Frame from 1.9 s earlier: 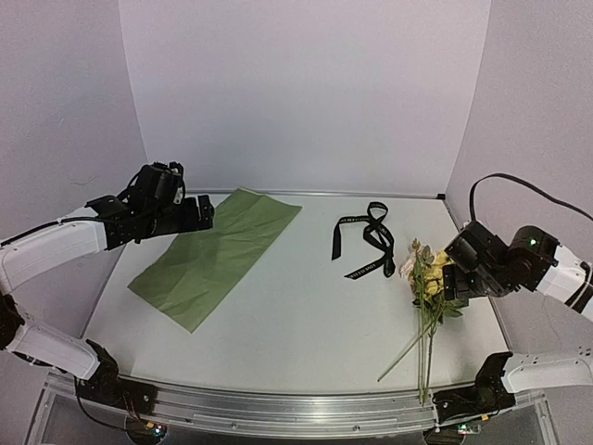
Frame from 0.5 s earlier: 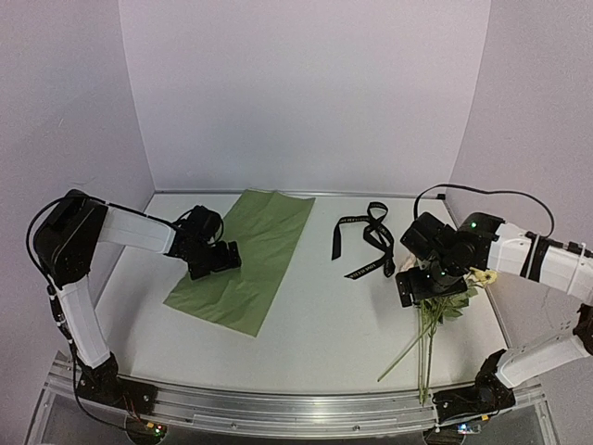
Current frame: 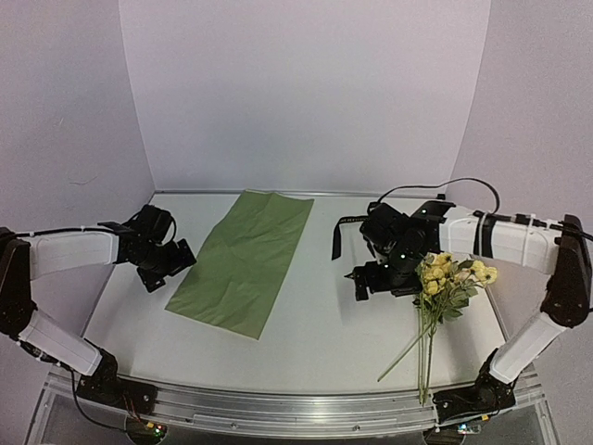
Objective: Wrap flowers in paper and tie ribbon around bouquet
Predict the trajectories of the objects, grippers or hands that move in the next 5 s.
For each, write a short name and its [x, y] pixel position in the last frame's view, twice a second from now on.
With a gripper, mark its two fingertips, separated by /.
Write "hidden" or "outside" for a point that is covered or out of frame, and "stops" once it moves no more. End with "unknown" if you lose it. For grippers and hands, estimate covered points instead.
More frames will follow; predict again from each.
green and tan wrapping paper: [245, 260] [245, 260] [245, 260] [242, 259] [239, 259] [242, 259] [250, 258] [257, 258] [264, 258] [271, 258] [283, 276]
left gripper: [163, 285]/[196, 261] [171, 310]/[193, 281] [194, 329]/[207, 293] [200, 330]/[209, 296] [203, 329]/[209, 298] [213, 323]/[217, 296] [226, 314]/[230, 292] [239, 304]/[243, 287] [252, 295]/[257, 283] [265, 286]/[270, 278] [280, 317]/[284, 311]
right gripper: [359, 300]/[394, 295] [285, 296]/[317, 296] [263, 292]/[291, 294] [254, 293]/[277, 297] [246, 295]/[264, 300] [251, 291]/[268, 297] [266, 283]/[283, 290] [280, 276]/[298, 283] [294, 268]/[313, 276] [309, 260]/[328, 269] [285, 247]/[306, 262]

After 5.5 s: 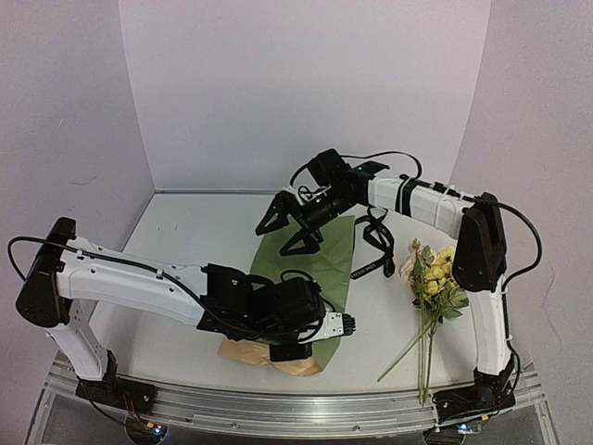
green and tan wrapping paper: [296, 297] [298, 300] [298, 304] [298, 306] [300, 299] [305, 287] [309, 278] stops
left gripper: [296, 353]/[299, 348] [298, 357]/[301, 351] [299, 361]/[302, 355] [298, 363]/[301, 357] [288, 360]/[294, 353] [271, 353]/[284, 346] [259, 348]/[276, 339] [263, 341]/[280, 333] [278, 333]/[294, 326] [271, 327]/[287, 321] [259, 322]/[277, 315]
right gripper: [257, 234]/[281, 254] [253, 260]/[276, 274] [251, 276]/[270, 287] [269, 296]/[284, 301] [268, 294]/[285, 297] [254, 278]/[278, 282] [244, 265]/[275, 271] [269, 263]/[302, 275] [288, 255]/[323, 270] [306, 267]/[341, 278] [324, 283]/[361, 288]

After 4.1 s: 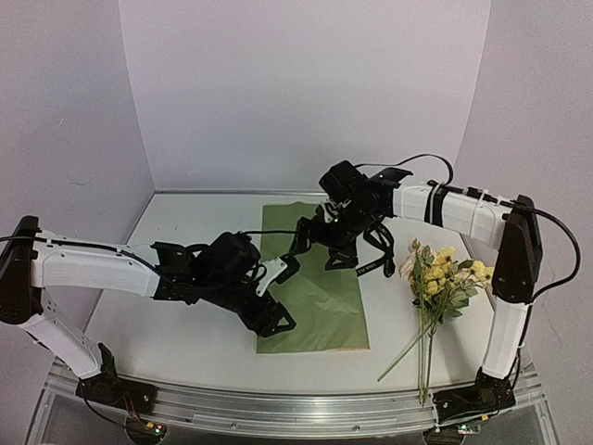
green and tan wrapping paper: [309, 278] [309, 278] [309, 278] [309, 278] [307, 278] [298, 277] [289, 275] [278, 271] [280, 271] [280, 271] [275, 268]
left gripper: [280, 332]/[296, 325] [269, 326]/[285, 320] [259, 321]/[277, 314] [258, 319]/[279, 312] [261, 325]/[282, 318] [266, 319]/[282, 312] [235, 325]/[256, 310] [210, 339]/[228, 316] [223, 332]/[233, 315] [221, 328]/[230, 313] [211, 329]/[224, 307]
right gripper: [291, 254]/[325, 269] [309, 270]/[345, 280] [327, 290]/[363, 295] [340, 323]/[371, 325] [335, 322]/[360, 326] [322, 324]/[344, 328] [301, 322]/[322, 329] [270, 318]/[294, 330] [272, 316]/[301, 328] [276, 317]/[306, 327] [270, 309]/[300, 324]

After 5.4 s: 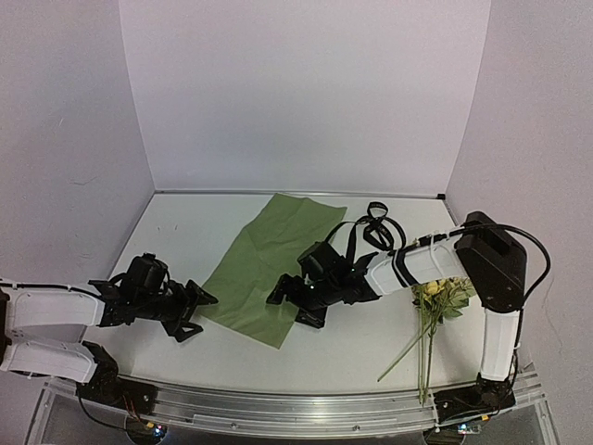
green and tan wrapping paper: [271, 266] [272, 265] [272, 262] [272, 259] [277, 253] [275, 250] [280, 261] [307, 255] [292, 264] [284, 266] [281, 263]
left gripper: [203, 329]/[219, 301] [218, 334]/[232, 308] [226, 321]/[234, 303] [227, 312]/[232, 301] [229, 292]/[232, 287] [234, 265]/[236, 261] [315, 243]/[319, 239] [314, 352]/[317, 346] [310, 357]/[313, 352] [268, 342]/[283, 334] [251, 330]/[272, 320]
right gripper: [266, 302]/[296, 321] [266, 307]/[298, 325] [269, 309]/[300, 325] [269, 310]/[300, 325] [283, 317]/[314, 330] [307, 328]/[341, 335] [360, 303]/[395, 311] [377, 280]/[411, 290] [378, 289]/[413, 299] [367, 296]/[400, 309] [356, 300]/[388, 312]

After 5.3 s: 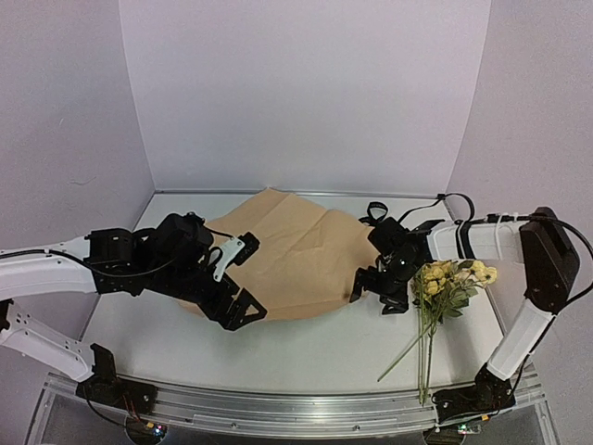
green and tan wrapping paper: [280, 261] [275, 275] [262, 272] [260, 271] [262, 273] [264, 275] [262, 275] stops
yellow flower bouquet: [437, 293] [437, 293] [437, 293] [437, 293] [437, 293] [437, 293] [436, 293] [437, 291] [412, 247] [364, 208] [319, 192]
left gripper: [244, 324]/[267, 313] [238, 281]/[255, 273] [226, 275]/[253, 269] [232, 277]/[259, 270] [239, 306]/[266, 301] [246, 328]/[272, 325] [244, 330]/[270, 327] [236, 332]/[263, 330] [221, 300]/[250, 295] [214, 269]/[242, 261] [218, 255]/[243, 247]
right gripper: [350, 301]/[382, 313] [324, 317]/[346, 324] [309, 318]/[320, 324] [331, 299]/[364, 305] [374, 312]/[411, 318] [408, 322]/[446, 328] [412, 318]/[434, 326] [421, 315]/[432, 321] [401, 274]/[410, 279] [356, 237]/[365, 242] [310, 221]/[318, 225]

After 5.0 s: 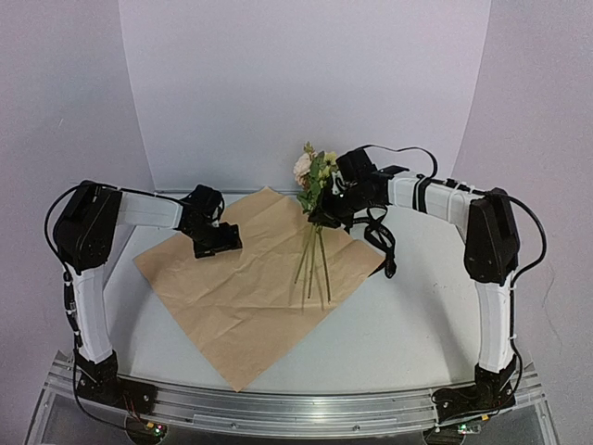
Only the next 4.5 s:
green and tan wrapping paper: [257, 276] [273, 282] [281, 285] [280, 286] [280, 285] [281, 285] stops
yellow flower bouquet: [319, 191] [321, 205] [306, 207] [284, 209] [279, 222] stops
black printed ribbon: [372, 240] [384, 241] [390, 241] stops
left gripper: [216, 254]/[242, 247] [247, 264]/[265, 259] [253, 256]/[268, 252] [224, 254]/[245, 249] [206, 269]/[233, 263] [206, 269]/[233, 262] [194, 302]/[219, 286] [193, 329]/[213, 307] [206, 325]/[214, 316] [213, 314]/[217, 311]
right gripper: [309, 220]/[318, 224] [312, 232]/[321, 236] [298, 234]/[308, 239] [278, 236]/[288, 240] [275, 243]/[290, 250] [291, 251]/[315, 255] [316, 303]/[338, 305] [329, 346]/[347, 351] [328, 359]/[348, 365] [324, 381]/[342, 386]

